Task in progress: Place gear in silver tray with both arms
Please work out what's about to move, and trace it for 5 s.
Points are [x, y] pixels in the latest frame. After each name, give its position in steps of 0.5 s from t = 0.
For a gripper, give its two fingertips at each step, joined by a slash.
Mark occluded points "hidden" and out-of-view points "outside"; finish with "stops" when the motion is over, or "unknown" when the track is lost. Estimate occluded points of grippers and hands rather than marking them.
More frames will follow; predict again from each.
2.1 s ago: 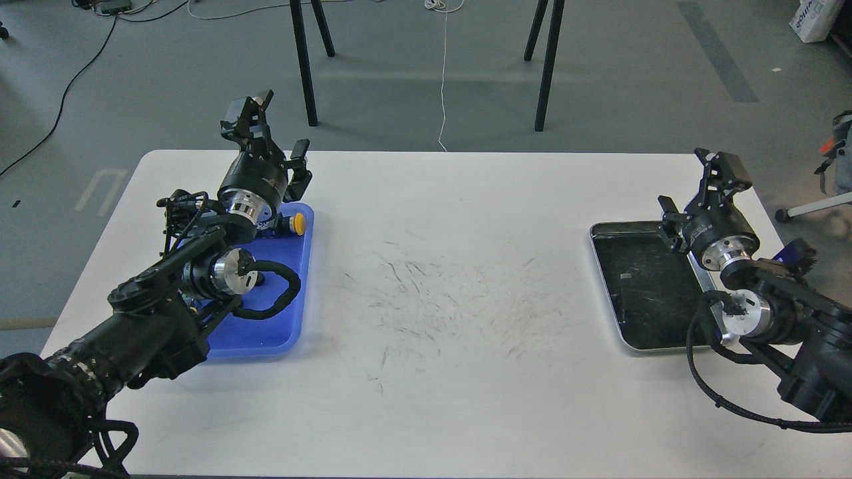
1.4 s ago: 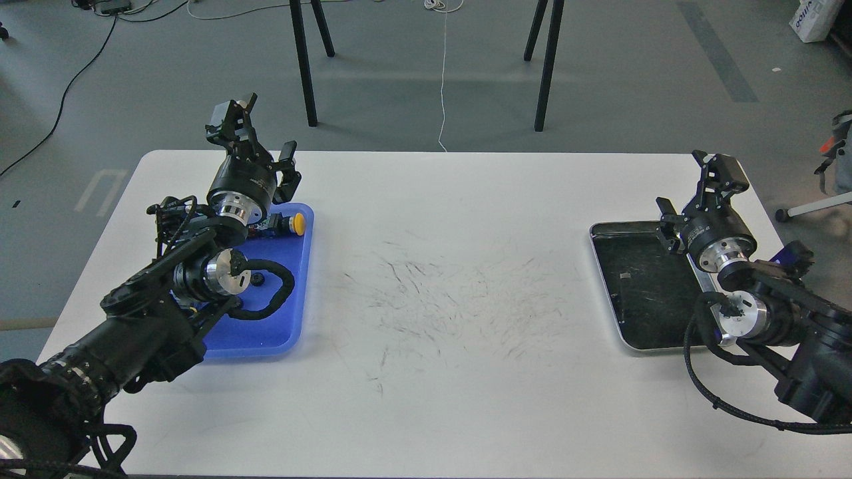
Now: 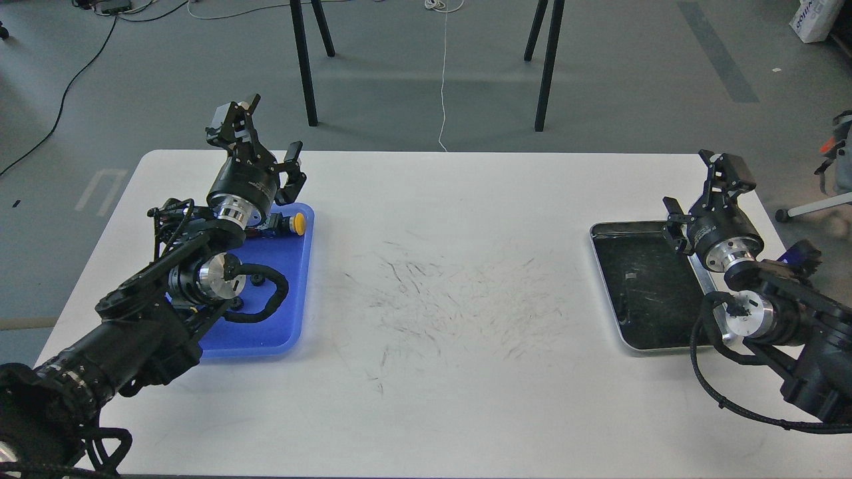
robot's left gripper: [254, 100]/[293, 142] [265, 105]/[299, 149] [301, 104]/[314, 149] [345, 150]/[331, 179] [356, 200]/[325, 201] [328, 242]/[294, 217] [297, 266]/[269, 236] [278, 273]/[258, 249] [274, 285]/[256, 262] [276, 286]/[261, 267] [270, 293]/[259, 278]
robot's right gripper: [702, 152]/[667, 195] [705, 151]/[671, 194] [707, 149]/[672, 192] [709, 145]/[674, 188] [718, 133]/[682, 177] [721, 128]/[684, 173] [728, 118]/[690, 164] [728, 114]/[690, 160] [734, 108]/[695, 155] stops

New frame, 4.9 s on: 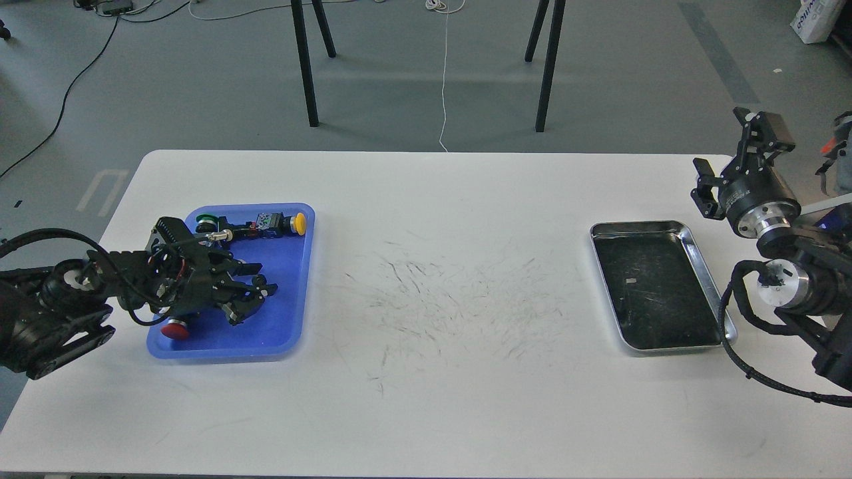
small black gear: [257, 278] [258, 276] [261, 271] [287, 229] [351, 214] [422, 223] [474, 252] [490, 280] [469, 282] [466, 285] hidden
robot's left gripper: [271, 294]/[258, 276] [268, 282]/[262, 273] [270, 275]/[265, 268] [289, 229]/[283, 222] [356, 215]/[350, 209] [430, 225]/[424, 218] [477, 249]/[471, 241] [503, 295]/[497, 286] [474, 284]/[468, 276] [472, 290]/[465, 280] [488, 298]/[472, 279]
robot's right gripper: [737, 110]/[698, 156] [737, 111]/[699, 157] [738, 112]/[700, 159] [738, 113]/[700, 160] [741, 117]/[704, 163] [755, 117]/[717, 164] [751, 123]/[715, 170] [743, 125]/[708, 171] stops

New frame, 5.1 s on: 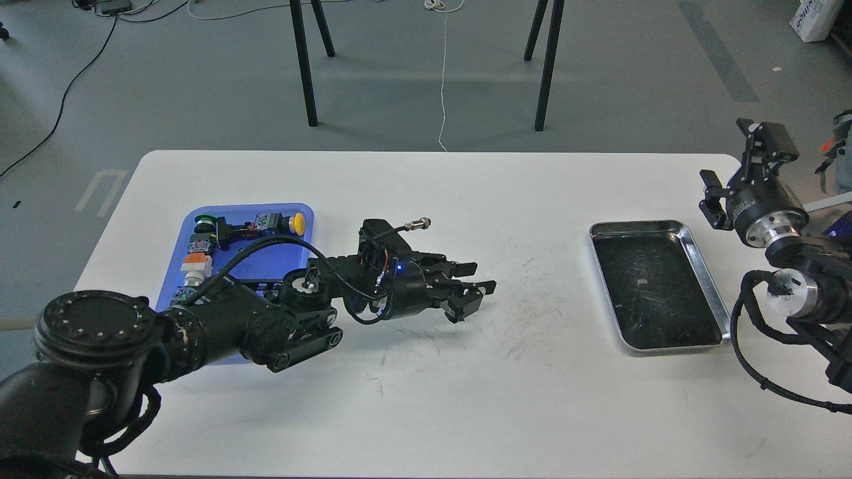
robot's left gripper: [495, 291]/[467, 264] [492, 125]/[455, 137] [471, 57]/[442, 89] [457, 34]/[434, 72] [427, 60]/[412, 101] [372, 91]/[363, 132] [327, 118]/[324, 159] [316, 129]/[313, 168] stops
robot's right gripper: [740, 121]/[705, 167] [655, 116]/[645, 161] [541, 200]/[571, 210] [533, 262]/[566, 241] [511, 281]/[541, 254] [491, 307]/[518, 275] [487, 320]/[512, 285] [487, 321]/[511, 284] [482, 314]/[506, 278] [466, 321]/[488, 287] [462, 304]/[485, 269]

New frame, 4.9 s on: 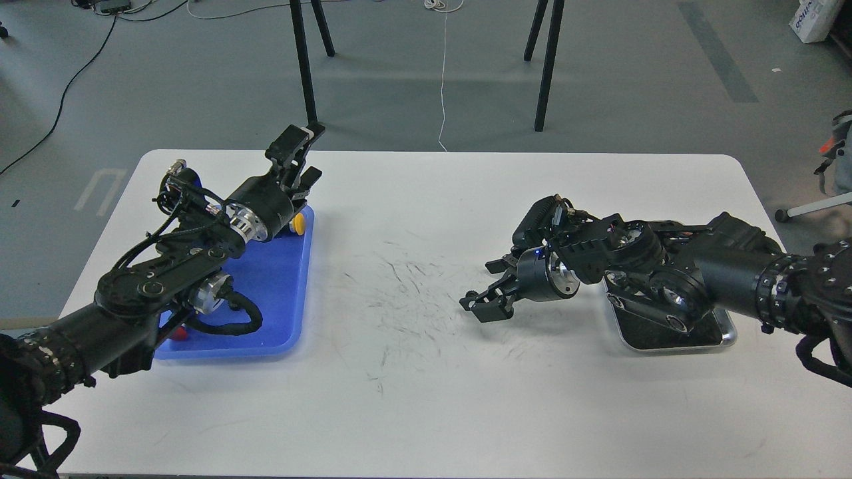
small black gear: [471, 297] [471, 297] [471, 297] [471, 297] [471, 297] [469, 294] [471, 293] [476, 291] [487, 274] [514, 252] [562, 232]
robot's right gripper: [465, 307]/[489, 273] [452, 312]/[473, 278] [465, 320]/[483, 291] [470, 314]/[486, 290] [462, 312]/[475, 291] [459, 305]/[467, 293] [465, 306]/[473, 294] [473, 306]/[479, 295] [480, 287]/[486, 277] [505, 262]/[511, 252] [558, 240]/[565, 231]

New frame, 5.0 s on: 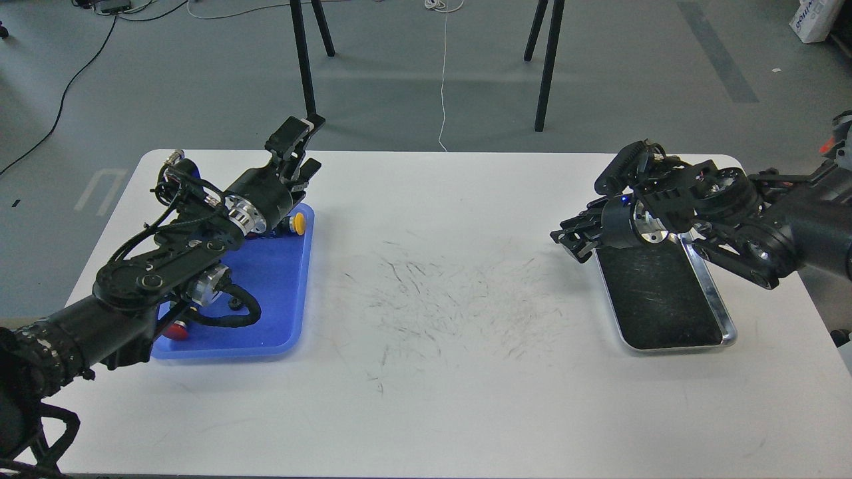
small black gear: [563, 232] [625, 226] [664, 229] [670, 240] [657, 243] [650, 247] [648, 252] [646, 256] stops
robot's right gripper: [559, 240]/[567, 231] [618, 231]/[627, 223] [652, 236]/[662, 228] [662, 249]/[672, 242] [643, 247]/[654, 241] [637, 255]/[650, 247] [622, 250]/[656, 233] [629, 131]/[667, 146] [654, 112]/[674, 145] [668, 72]/[647, 121] [591, 79]/[563, 130]

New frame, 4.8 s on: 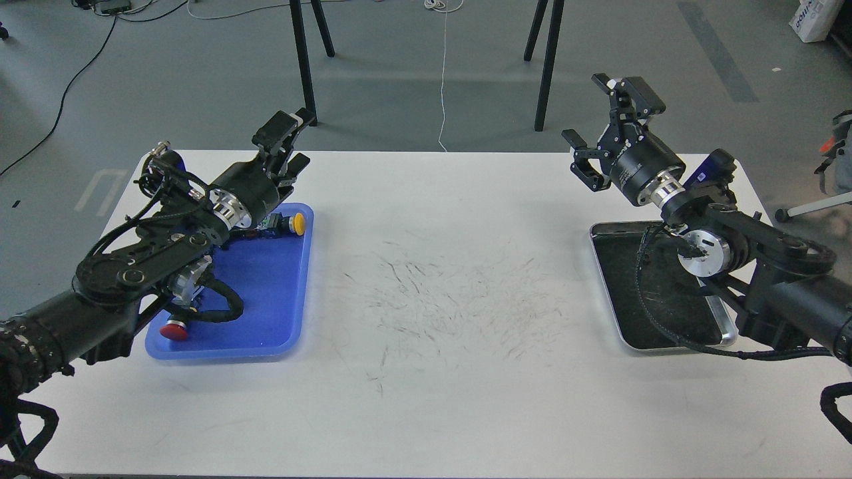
small black gear: hidden hidden [236, 303] [236, 303] [236, 303] [236, 303] [236, 303] [236, 303] [236, 302] [237, 295] [234, 257]
robot's left gripper: [306, 113]/[302, 154] [344, 173]/[320, 192] [334, 241]/[299, 233] [288, 267]/[253, 243] [265, 299]/[236, 267] [258, 309]/[237, 281] [252, 318]/[233, 290] [245, 320]/[236, 303] [244, 311]/[236, 298] [242, 308]/[238, 299] [239, 262]/[233, 254]
robot's right gripper: [596, 78]/[568, 129] [609, 77]/[580, 128] [641, 72]/[611, 124] [655, 73]/[624, 125] [662, 88]/[631, 139] [663, 91]/[633, 142] [667, 93]/[637, 144] [670, 98]/[640, 148] [670, 99]/[640, 149] [671, 99]/[640, 149] [680, 96]/[650, 146]

